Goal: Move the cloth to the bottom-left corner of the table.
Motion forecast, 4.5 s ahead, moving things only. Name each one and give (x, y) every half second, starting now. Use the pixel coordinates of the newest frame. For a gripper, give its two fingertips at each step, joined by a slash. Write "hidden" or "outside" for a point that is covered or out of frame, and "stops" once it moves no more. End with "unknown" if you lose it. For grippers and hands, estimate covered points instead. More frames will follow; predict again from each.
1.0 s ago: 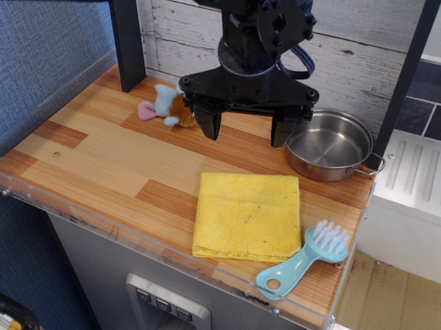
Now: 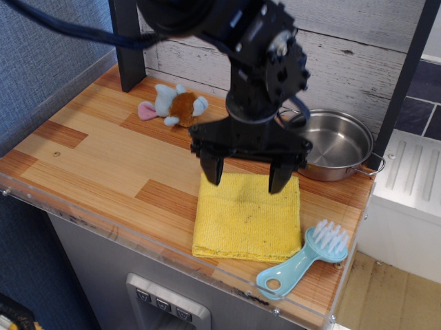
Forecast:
folded yellow cloth: (248, 217) (248, 216) (250, 214) (216, 203) (180, 188) (137, 173) (96, 164) (87, 163) (92, 164) (92, 164)
black robot gripper: (214, 184)/(274, 193) (223, 210)/(278, 219) (227, 214)/(280, 223) (191, 202)/(244, 208) (153, 189)/(205, 191) (109, 175)/(161, 173) (67, 166)/(118, 160) (58, 162)/(109, 153) (68, 153)/(120, 143) (41, 126)/(99, 114)

